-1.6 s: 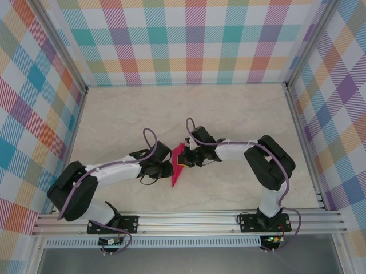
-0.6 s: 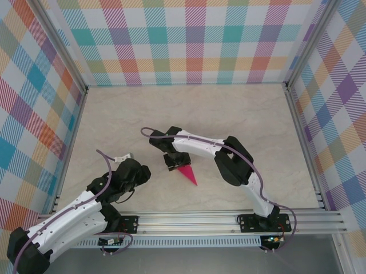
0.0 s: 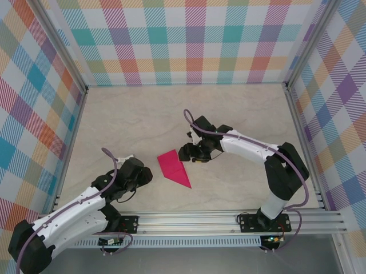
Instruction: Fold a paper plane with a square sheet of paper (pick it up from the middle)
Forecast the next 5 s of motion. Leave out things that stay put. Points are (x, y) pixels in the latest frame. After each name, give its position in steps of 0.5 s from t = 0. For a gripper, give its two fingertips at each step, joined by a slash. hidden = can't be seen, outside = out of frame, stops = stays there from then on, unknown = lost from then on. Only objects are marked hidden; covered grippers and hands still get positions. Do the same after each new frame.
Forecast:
robot's left gripper: (140, 177)/(148, 173) (142, 179)/(150, 176) (142, 178)/(151, 174) (143, 178)/(152, 175) (147, 175)/(156, 170) (152, 175)/(161, 170) (158, 174)/(167, 169) (168, 168)/(174, 164) (171, 166)/(171, 166) stops
robot's right gripper: (180, 160)/(192, 161) (180, 168)/(185, 169) (180, 170)/(182, 171) (183, 161)/(188, 163) (175, 173)/(177, 173) (180, 171)/(181, 172) (182, 172)/(183, 173) (183, 172)/(185, 173) (182, 172)/(185, 173) (188, 167)/(191, 167) (181, 180)/(187, 175)

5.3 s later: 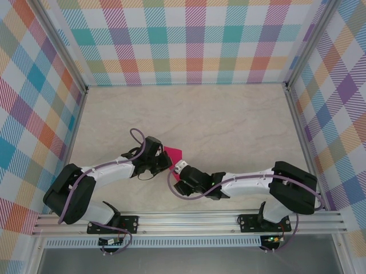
red folded paper: (175, 163) (175, 163) (175, 163) (175, 163) (174, 163) (168, 164) stops
robot's left gripper: (171, 164)/(171, 164) (171, 165)/(171, 165) (171, 164)/(171, 164) (171, 164)/(171, 164) (171, 164)/(171, 164) (160, 166)/(171, 159) (157, 164)/(169, 157) (158, 166)/(164, 162) (163, 166)/(168, 163) (170, 164)/(174, 162) (170, 166)/(173, 164)
robot's right gripper: (177, 184)/(184, 178) (173, 183)/(179, 177) (174, 181)/(179, 175) (174, 180)/(180, 174) (176, 177)/(178, 175) (173, 176)/(174, 175) (176, 179)/(177, 179) stops

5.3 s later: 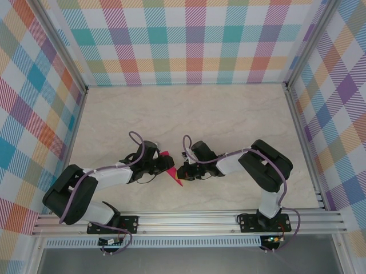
robot's right gripper: (176, 178)/(176, 178) (176, 178)/(176, 178) (176, 178)/(176, 178) (175, 177)/(177, 178) (177, 178)/(179, 179) (180, 180)/(181, 180) (182, 182)/(183, 183) (178, 175)/(178, 175) (178, 182)/(179, 183) (181, 185)/(183, 185) (174, 175)/(174, 175)

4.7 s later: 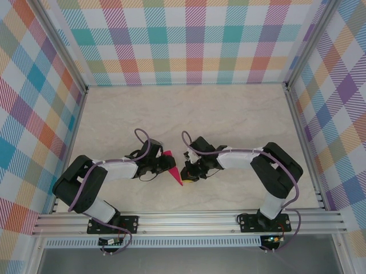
robot's left gripper: (170, 166)/(174, 164) (170, 166)/(175, 164) (171, 166)/(175, 164) (171, 166)/(176, 164) (171, 166)/(176, 164) (170, 163)/(177, 161) (168, 159)/(173, 157) (167, 161)/(171, 159) (164, 157)/(168, 155) (160, 154)/(165, 152) (152, 145)/(157, 143)

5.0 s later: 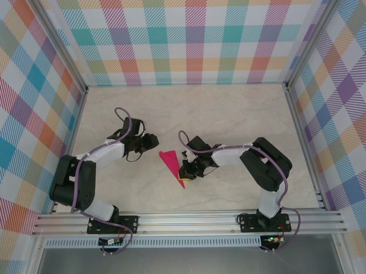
robot's left gripper: (152, 145)/(157, 143) (171, 155)/(176, 153) (175, 162)/(179, 160) (176, 160)/(180, 159) (176, 160)/(180, 159) (175, 161)/(180, 159) (164, 161)/(175, 157) (162, 167)/(169, 165) (159, 170)/(162, 168) stops
robot's right gripper: (180, 180)/(180, 180) (180, 180)/(180, 180) (180, 180)/(180, 180) (187, 188)/(187, 188) (180, 181)/(181, 182) (190, 190)/(192, 191) (199, 170)/(203, 171) (188, 167)/(194, 169) (176, 167)/(183, 168) (171, 170)/(178, 170) (172, 174)/(179, 173)

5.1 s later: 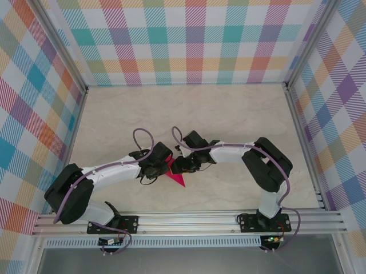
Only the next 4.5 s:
red folded paper: (172, 168) (173, 166) (182, 154) (193, 146) stops
robot's left gripper: (159, 170)/(162, 169) (159, 170)/(163, 168) (153, 166)/(161, 162) (149, 170)/(158, 166) (149, 171)/(157, 167) (140, 169)/(150, 165) (114, 160)/(133, 151) (107, 146)/(127, 140) (114, 138)/(134, 136) (115, 138)/(134, 136)
robot's right gripper: (172, 173)/(178, 173) (175, 175)/(177, 174) (188, 157)/(188, 157) (193, 153)/(194, 153) (191, 154)/(195, 154) (204, 140)/(219, 140) (245, 140)/(266, 145) (241, 139)/(262, 139) (242, 133)/(262, 133) (240, 132)/(259, 132)

